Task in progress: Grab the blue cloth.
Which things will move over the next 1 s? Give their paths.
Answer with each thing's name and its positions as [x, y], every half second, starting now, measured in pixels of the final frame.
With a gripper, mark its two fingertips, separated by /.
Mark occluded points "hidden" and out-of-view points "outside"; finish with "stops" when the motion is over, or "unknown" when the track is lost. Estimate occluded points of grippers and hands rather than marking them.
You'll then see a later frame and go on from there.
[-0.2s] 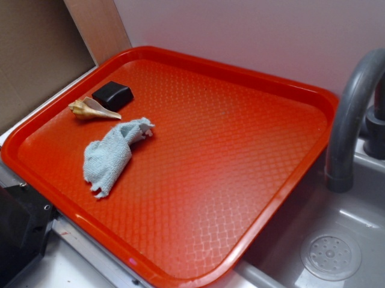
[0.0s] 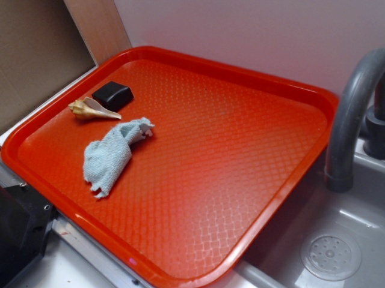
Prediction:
robot's right gripper: outside [15, 45]/[53, 51] [101, 108]/[139, 112]

